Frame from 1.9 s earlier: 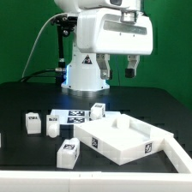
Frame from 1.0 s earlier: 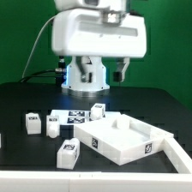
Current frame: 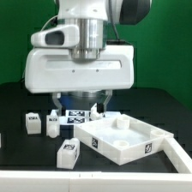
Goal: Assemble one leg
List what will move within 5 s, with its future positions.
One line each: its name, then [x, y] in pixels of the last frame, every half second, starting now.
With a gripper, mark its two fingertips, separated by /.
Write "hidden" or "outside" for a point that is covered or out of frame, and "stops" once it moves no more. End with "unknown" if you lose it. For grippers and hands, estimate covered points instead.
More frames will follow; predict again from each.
white table leg with tags: [68, 153] [68, 153] [68, 153] [68, 153] [42, 150] [31, 149] stops
gripper: [62, 119]/[95, 116] [53, 128]/[87, 125] [47, 155]/[81, 154] [53, 158]/[77, 157] [34, 156]/[49, 155] [21, 155]/[37, 154] [11, 132]/[40, 131] [67, 126]/[99, 123] [76, 127]/[107, 124] [83, 140]/[110, 135] [82, 144]/[108, 138]

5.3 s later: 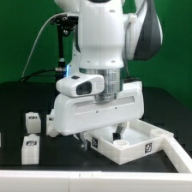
white square tabletop: [122, 138] [123, 137] [122, 134] [115, 128] [121, 135] [121, 143] [128, 153] [136, 156] stops
gripper: [88, 149]/[114, 142] [96, 147]/[106, 145] [93, 139]/[95, 139] [77, 130]/[79, 130] [78, 144]/[81, 144] [78, 149]/[81, 148] [83, 156]/[86, 156] [91, 161]/[94, 161] [88, 160]/[96, 161] [63, 134]/[98, 134] [63, 133]/[99, 134]

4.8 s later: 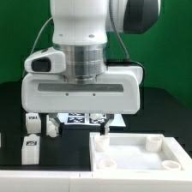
white table leg with tags: [31, 150] [31, 150] [31, 150] [31, 150] [31, 150] [31, 150] [31, 150] [31, 150] [31, 150] [31, 150] [34, 146]
gripper: [63, 133]/[99, 134] [48, 127]/[83, 128] [18, 129]/[55, 130] [16, 135]/[51, 135] [21, 140]/[55, 137] [6, 138]/[41, 134] [6, 142]/[41, 140] [12, 138]/[47, 139] [12, 139]/[47, 140] [14, 144]/[47, 147] [23, 145]/[38, 147]

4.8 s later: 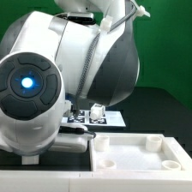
white table leg with tags: [31, 150] [38, 141] [62, 132] [101, 115] [144, 99] [168, 117] [177, 126] [176, 131] [178, 138] [184, 139] [183, 139]
gripper: [19, 145]/[42, 147] [31, 136]/[45, 138] [55, 117]/[71, 119] [86, 120]/[103, 123] [133, 98]/[151, 100] [157, 118]/[175, 119] [171, 125]/[189, 125] [167, 129]/[185, 129] [165, 136]/[182, 137] [177, 138]/outside [175, 136]/[190, 137]

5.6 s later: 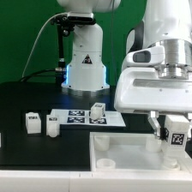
white table leg with tags: [175, 140] [173, 143] [172, 144] [171, 144] [171, 144] [171, 144] [169, 144] [170, 144] stops
gripper: [166, 137]/[182, 138] [164, 142]/[180, 143] [163, 143]/[179, 144] [153, 140]/[187, 142] [147, 134]/[187, 137] [147, 134]/[187, 137] [158, 136]/[181, 138] [161, 136]/[179, 139] [162, 137]/[175, 141] [162, 136]/[170, 140] [160, 134]/outside

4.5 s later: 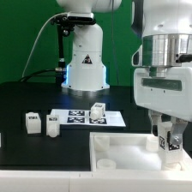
gripper: [162, 136]/[170, 140] [160, 134]/outside [155, 135]/outside [163, 138]/[190, 140] [165, 138]/[181, 141] [167, 137]/[174, 141] [162, 133]/[185, 141] [157, 135]/outside [155, 139]/outside [166, 139]/[183, 141] [163, 140]/[178, 144]

